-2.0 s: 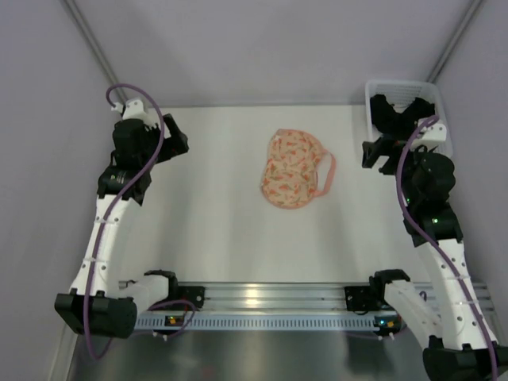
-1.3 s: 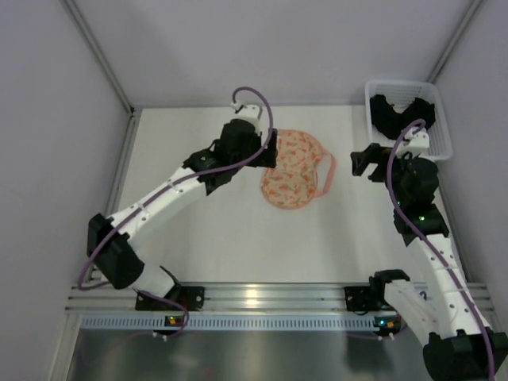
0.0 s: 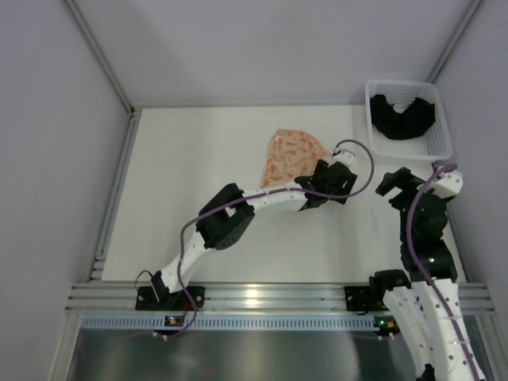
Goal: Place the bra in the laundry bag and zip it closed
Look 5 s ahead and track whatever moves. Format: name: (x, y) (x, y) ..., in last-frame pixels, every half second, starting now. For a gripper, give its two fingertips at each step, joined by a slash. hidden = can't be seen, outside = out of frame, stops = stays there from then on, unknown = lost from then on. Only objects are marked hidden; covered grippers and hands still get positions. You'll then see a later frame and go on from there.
pink patterned laundry bag: (294, 168) (294, 168) (294, 167) (298, 169) (278, 164) (266, 181) (264, 183) (264, 182) (256, 180) (259, 177) (260, 177)
robot's left gripper: (325, 181)/(345, 190) (331, 187)/(333, 188) (331, 176)/(331, 176) (289, 140)/(289, 140) (235, 161)/(235, 161) (207, 169)/(210, 168) (202, 170)/(216, 164) (208, 189)/(216, 184) (207, 178)/(207, 178) (211, 165)/(219, 164) (197, 135)/(214, 132)
robot's right gripper: (388, 173)/(416, 187) (389, 173)/(417, 188) (381, 173)/(408, 186) (359, 172)/(384, 181) (332, 180)/(356, 185) (323, 168)/(347, 171) (316, 171)/(340, 172) (318, 164)/(342, 166) (337, 136)/(364, 140) (392, 109)/(420, 120) (406, 108)/(426, 124)

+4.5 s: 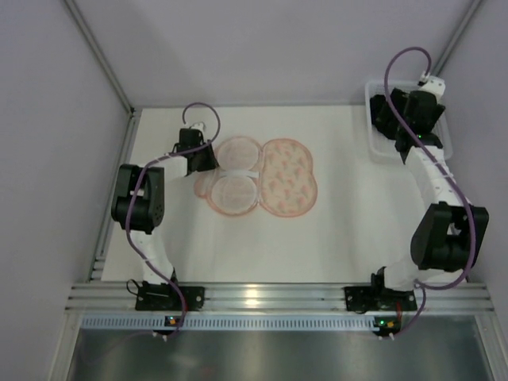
black bra: (402, 119) (402, 119) (402, 119) (401, 117) (404, 101) (392, 57) (339, 94) (314, 113) (301, 112) (289, 146) (281, 180)
robot's left gripper: (212, 165)/(218, 164) (198, 137)/(214, 134) (195, 145)/(212, 142) (196, 146)/(213, 142) (197, 149)/(213, 145) (197, 150)/(213, 147) (204, 150)/(220, 149) (207, 149)/(223, 149) (210, 153)/(225, 152) (213, 157)/(227, 156) (218, 157)/(233, 157)
robot's right gripper: (389, 111)/(417, 121) (407, 107)/(427, 122) (412, 111)/(430, 127) (411, 122)/(412, 122) (418, 96)/(418, 96) (419, 25)/(419, 25) (343, 74)/(343, 74) (324, 95)/(324, 95) (307, 94)/(307, 94) (287, 149)/(295, 145) (289, 168)/(308, 155)

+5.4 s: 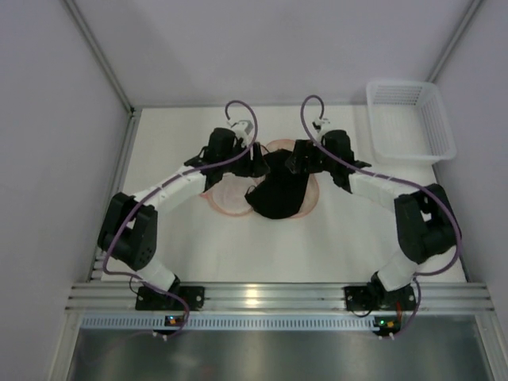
black bra: (280, 185) (280, 185) (280, 185) (280, 185) (281, 185) (284, 186) (285, 186) (288, 184) (287, 158) (280, 155) (286, 161)
robot's left gripper: (255, 168)/(269, 169) (248, 177)/(263, 176) (245, 180)/(260, 180) (244, 181)/(260, 181) (240, 194)/(256, 190) (244, 204)/(257, 195) (256, 208)/(267, 200) (265, 200)/(265, 200) (257, 150)/(257, 150) (269, 130)/(269, 130) (292, 124)/(292, 124)
robot's right gripper: (286, 163)/(307, 161) (282, 146)/(299, 140) (296, 145)/(307, 137) (302, 161)/(308, 154) (302, 161)/(303, 160) (307, 162)/(307, 162) (308, 160)/(308, 160) (308, 160)/(308, 160) (313, 163)/(313, 163) (294, 182)/(294, 182) (286, 188)/(286, 188)

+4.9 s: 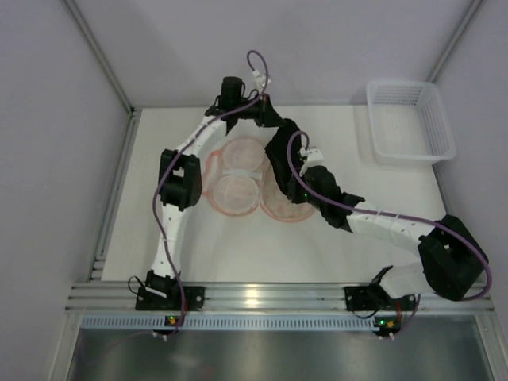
black bra: (285, 159) (290, 173) (289, 179) (289, 180) (289, 180) (289, 180) (291, 180) stops
robot's left gripper: (288, 123)/(288, 123) (294, 135)/(295, 136) (269, 123)/(283, 124) (253, 148)/(270, 145) (266, 174)/(281, 169) (269, 179)/(284, 175) (267, 188)/(282, 184) (273, 186)/(281, 184) (279, 184)/(279, 184) (273, 179)/(273, 179) (275, 180)/(275, 180)
robot's right gripper: (286, 187)/(286, 187) (269, 197)/(283, 193) (280, 159)/(303, 155) (291, 169)/(307, 169) (294, 153)/(309, 156) (291, 156)/(302, 159) (297, 157)/(297, 157) (301, 157)/(301, 157) (303, 156)/(303, 156) (307, 157)/(307, 157) (307, 164)/(309, 165)

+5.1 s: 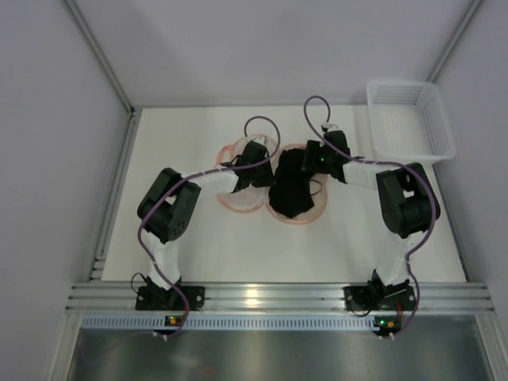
robot's left gripper: (274, 181)/(276, 181) (275, 162)/(286, 162) (279, 168)/(289, 168) (283, 162)/(292, 162) (288, 150)/(297, 149) (282, 157)/(292, 157) (282, 160)/(291, 160) (281, 161)/(290, 161) (280, 163)/(289, 163) (279, 166)/(287, 166) (278, 166)/(287, 166)
robot's right gripper: (301, 164)/(316, 166) (312, 128)/(329, 129) (310, 149)/(315, 150) (312, 152)/(312, 152) (312, 158)/(318, 159) (322, 145)/(329, 146) (322, 164)/(329, 165) (323, 168)/(323, 168) (316, 165)/(319, 165) (316, 168)/(322, 168) (319, 164)/(320, 164)

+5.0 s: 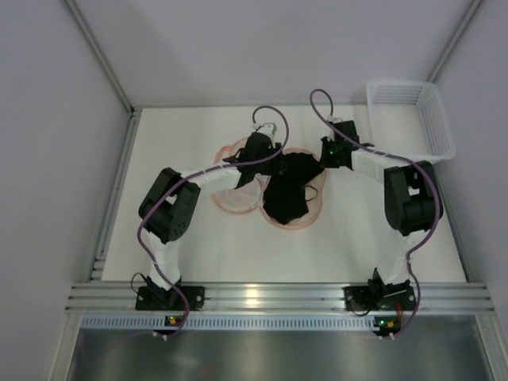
robot's left gripper: (278, 166)/(287, 166) (278, 164)/(287, 165) (277, 166)/(286, 166) (276, 167)/(285, 167) (275, 168)/(284, 169) (267, 159)/(277, 159) (264, 175)/(272, 175) (271, 179)/(278, 178) (275, 177)/(282, 176) (244, 148)/(260, 145) (192, 197)/(207, 187)
robot's right gripper: (319, 164)/(320, 164) (319, 165)/(326, 165) (321, 165)/(321, 165) (312, 167)/(312, 167) (305, 173)/(312, 173) (308, 152)/(323, 152) (311, 174)/(323, 174) (309, 179)/(320, 180) (308, 179)/(320, 180) (309, 164)/(318, 164) (283, 168)/(291, 166)

